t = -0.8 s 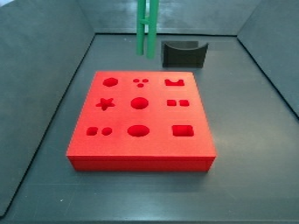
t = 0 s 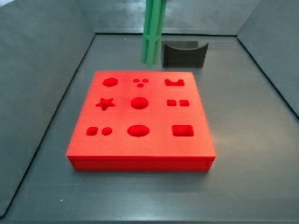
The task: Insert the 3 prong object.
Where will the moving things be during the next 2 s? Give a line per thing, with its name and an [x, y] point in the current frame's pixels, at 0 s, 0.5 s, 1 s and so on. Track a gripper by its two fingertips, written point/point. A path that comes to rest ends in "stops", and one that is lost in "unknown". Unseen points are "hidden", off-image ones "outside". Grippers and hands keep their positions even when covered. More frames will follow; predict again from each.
green three-prong peg: [154, 24] [146, 36] [144, 40] [143, 46] [141, 64]
robot gripper: outside [137, 14]/[157, 22] [135, 20]/[156, 28] [134, 27]/[155, 35] [130, 48]/[149, 56]

